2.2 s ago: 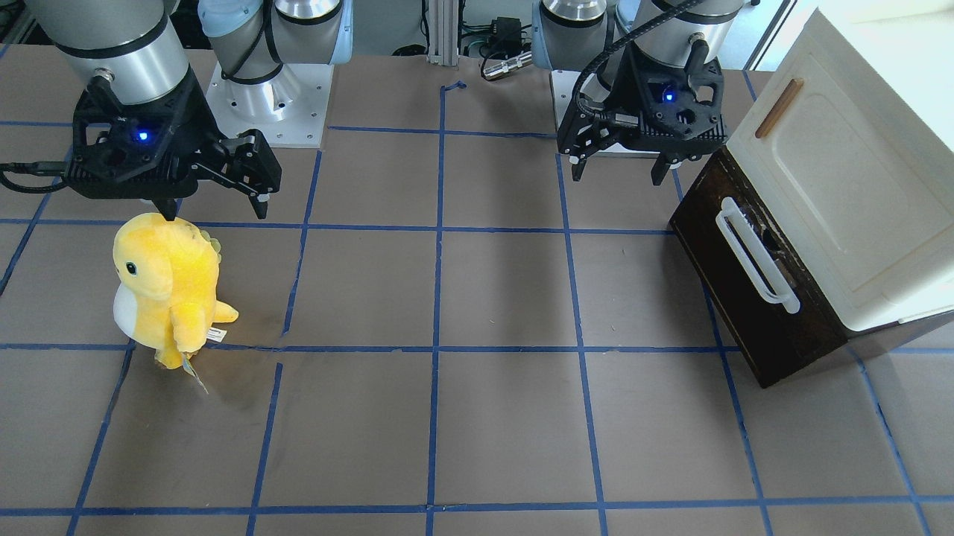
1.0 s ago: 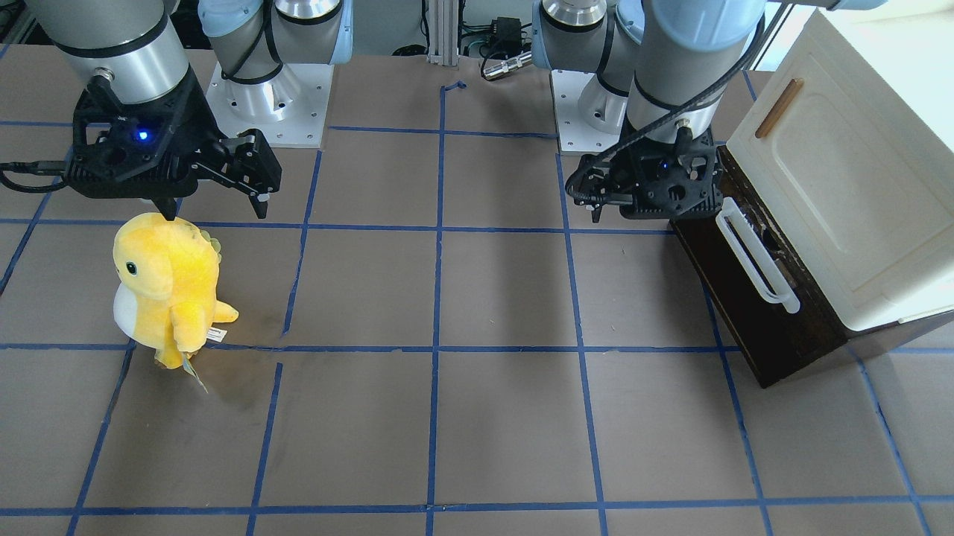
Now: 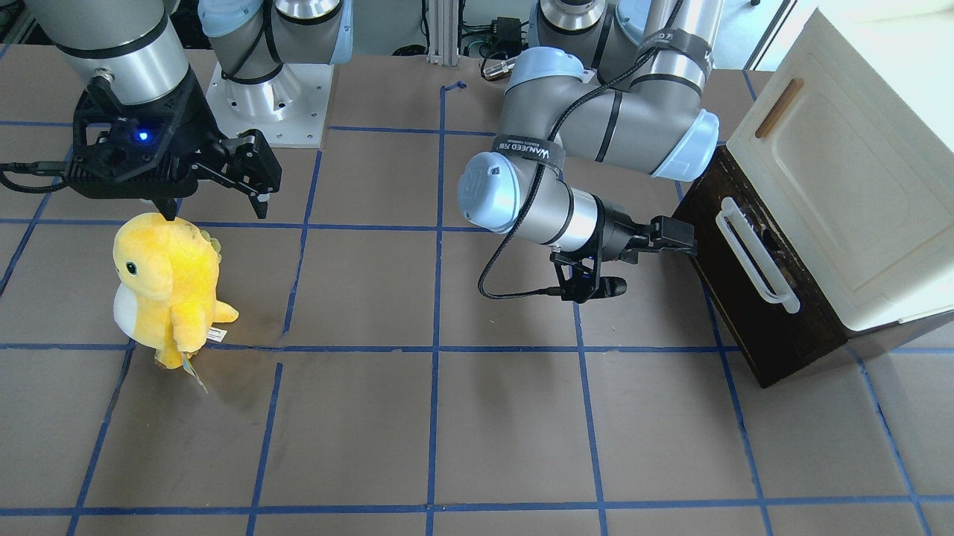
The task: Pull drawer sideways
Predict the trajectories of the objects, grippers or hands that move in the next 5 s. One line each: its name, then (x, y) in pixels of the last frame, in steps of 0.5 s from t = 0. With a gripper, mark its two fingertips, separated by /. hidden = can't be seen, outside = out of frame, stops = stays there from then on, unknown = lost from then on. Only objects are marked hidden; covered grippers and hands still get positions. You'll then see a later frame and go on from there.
right gripper: (693, 246)/(687, 229) (703, 252)/(696, 238) (725, 252)/(716, 240) (742, 249)/(734, 237) (749, 250)/(742, 239) (757, 252)/(750, 241) (756, 252)/(749, 242) (755, 252)/(748, 243) (750, 253)/(745, 244) (746, 254)/(741, 245) (741, 255)/(737, 246)

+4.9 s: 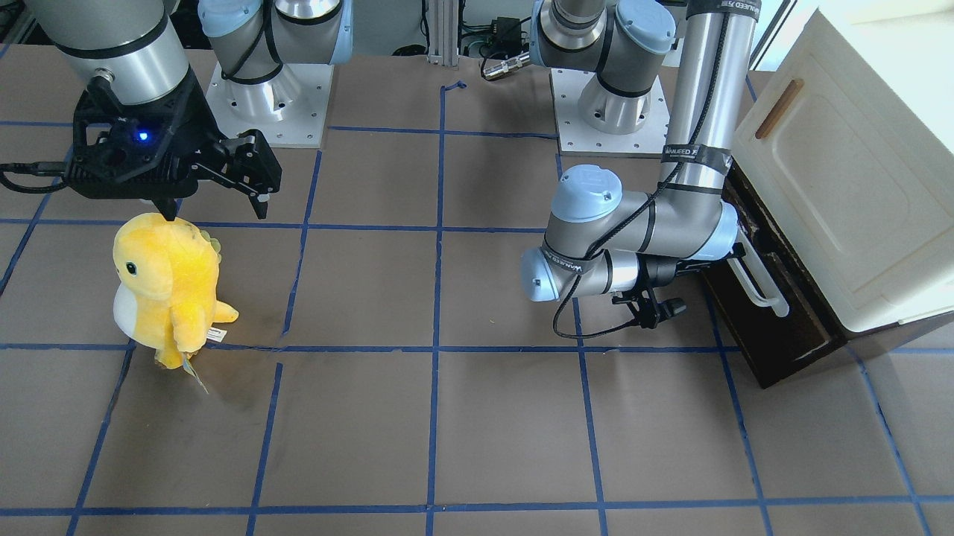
dark wooden drawer with white handle: (796, 256) (792, 257) (788, 258) (781, 260) (773, 262) (765, 264) (759, 265) (754, 266) (749, 267) stops
right gripper: (742, 255)/(738, 246) (739, 256)/(734, 247) (734, 257)/(730, 248) (727, 259)/(723, 250) (719, 261)/(715, 252) (711, 262)/(706, 253) (705, 263)/(700, 254) (699, 264)/(695, 256) (697, 265)/(692, 256) (697, 266)/(692, 255) (703, 249)/(693, 235)

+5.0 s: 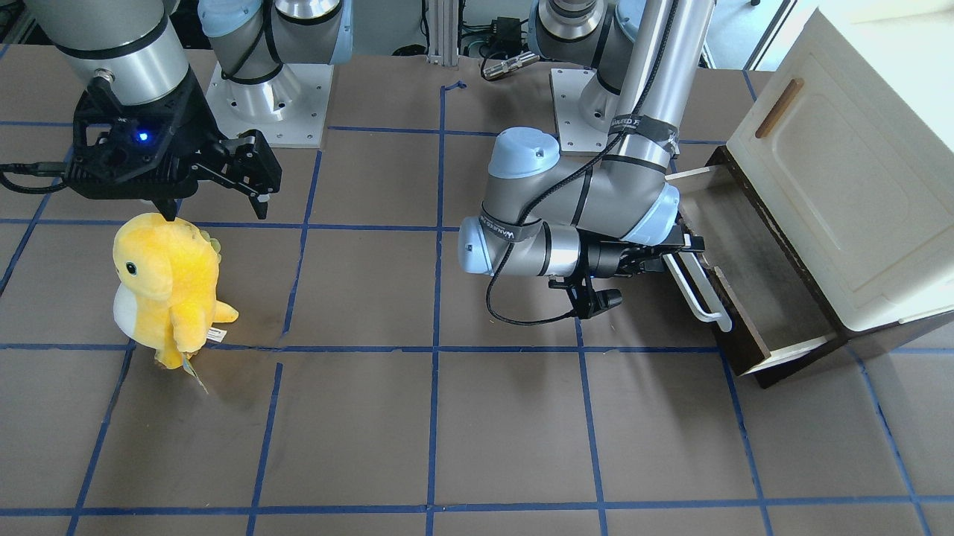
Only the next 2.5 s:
right gripper: (704, 250)/(693, 235) (667, 213)/(684, 199) (630, 176)/(675, 164) (610, 164)/(673, 155) (607, 177)/(679, 172) (605, 186)/(683, 185)

